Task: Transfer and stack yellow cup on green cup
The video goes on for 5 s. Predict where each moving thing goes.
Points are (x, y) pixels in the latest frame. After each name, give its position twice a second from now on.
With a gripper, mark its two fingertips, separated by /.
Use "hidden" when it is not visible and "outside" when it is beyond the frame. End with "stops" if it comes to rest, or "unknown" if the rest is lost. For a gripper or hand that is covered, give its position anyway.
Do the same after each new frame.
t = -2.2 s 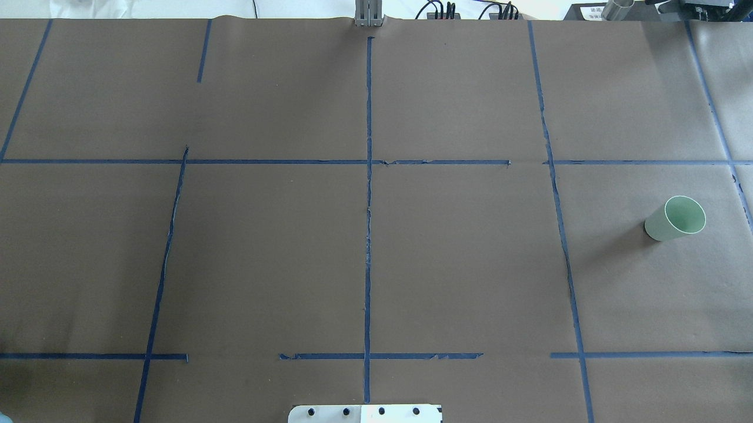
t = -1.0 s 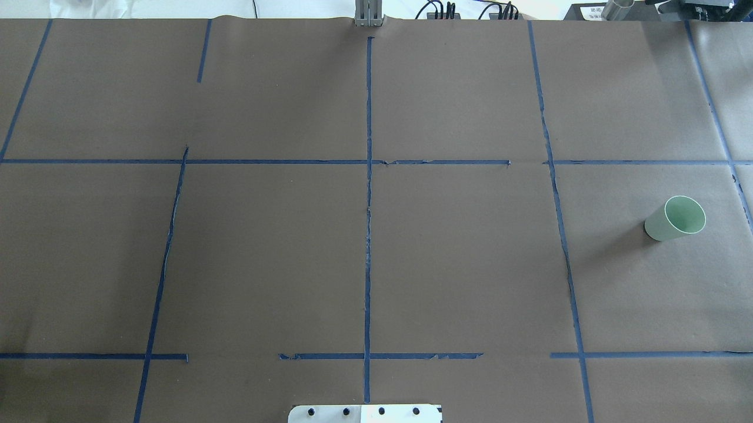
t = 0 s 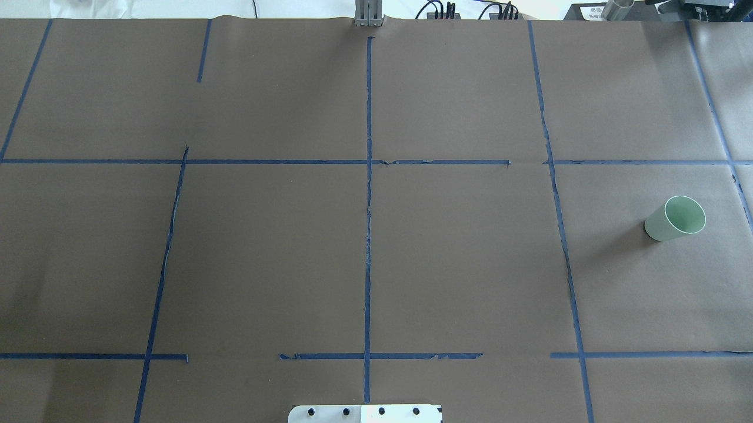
yellow cup: hidden hidden hidden hidden hidden hidden (247, 6) (313, 32) (339, 41) (356, 48) (359, 53)
robot's left gripper: outside outside outside outside outside outside outside/(275, 5) (306, 33)/(343, 34) (339, 42)/(375, 43) (346, 49)/(382, 51) (348, 52)/(385, 54)
robot's right gripper: outside outside outside outside outside outside outside outside (686, 102)/(739, 104) (588, 69)/(645, 75) (498, 29)/(555, 37)

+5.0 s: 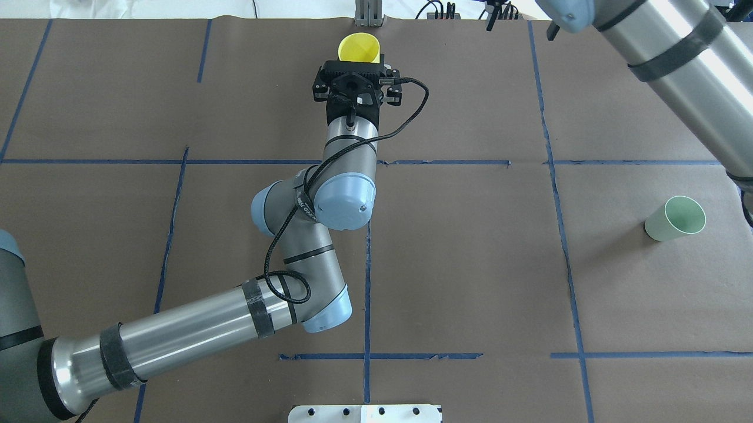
yellow cup: (359, 53) (361, 59) (368, 72) (368, 73) (368, 73) (368, 73) (368, 73) (368, 71) (364, 66) (360, 17) hidden
robot's left gripper: (349, 52)/(385, 54) (351, 58)/(387, 61) (357, 70)/(393, 72) (358, 71)/(394, 74) (357, 71)/(393, 74) (357, 71)/(393, 74) (357, 71)/(393, 74) (357, 71)/(393, 74) (349, 74)/(396, 77) (346, 76)/(394, 80) (331, 81)/(378, 87)
robot's right gripper: (493, 28)/(550, 36) (424, 8)/(481, 16) (388, 22)/(441, 31) (375, 52)/(427, 56) (370, 67)/(420, 68) (374, 75)/(417, 76) (378, 78)/(413, 78) (394, 78)/(395, 78) (391, 66)/(393, 66) (388, 2)/(390, 2) outside

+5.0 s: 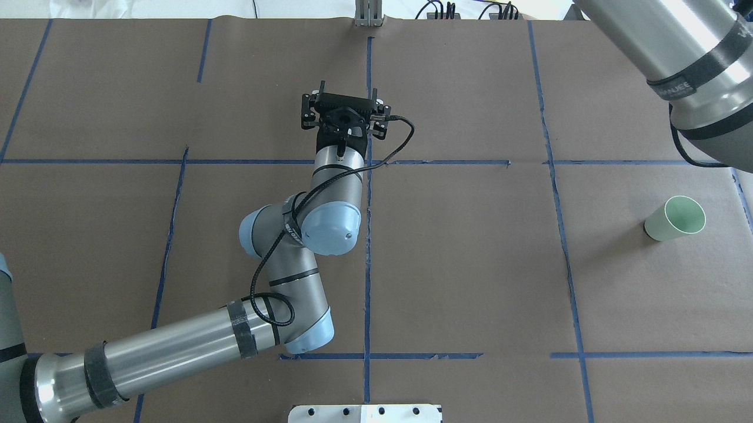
yellow cup: hidden hidden (518, 42) (612, 117) (706, 193) (719, 209) (714, 207) (709, 205) (704, 203) (694, 210) (686, 215)
robot's left gripper: (330, 79)/(377, 86) (299, 34)/(346, 44) (254, 15)/(302, 28) (196, 29)/(246, 40) (150, 70)/(200, 76) (147, 73)/(197, 79) (147, 73)/(197, 79) (148, 72)/(198, 78) (149, 72)/(199, 78) (148, 72)/(199, 78) (134, 80)/(182, 91)
robot's right gripper: outside outside (548, 31)/(550, 32) (637, 103)/(639, 103) (735, 186)/(737, 186) outside (740, 192)/(741, 192) (739, 194)/(741, 194) (738, 196)/(740, 195) (727, 196)/outside outside

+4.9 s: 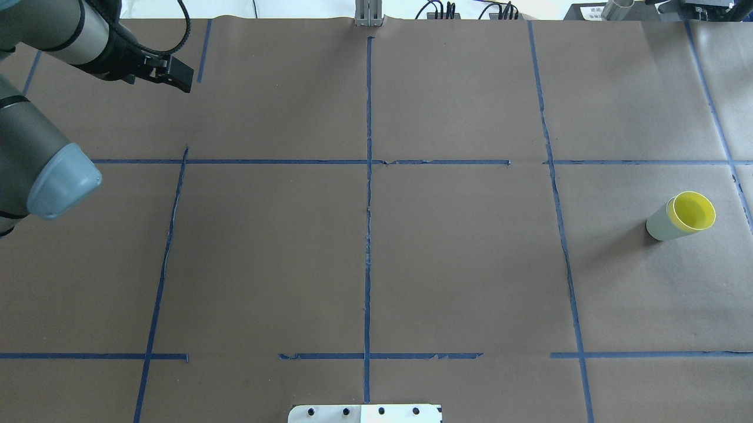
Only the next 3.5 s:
robot's left gripper: (143, 78)/(192, 86) (62, 74)/(110, 93) outside outside outside outside outside outside

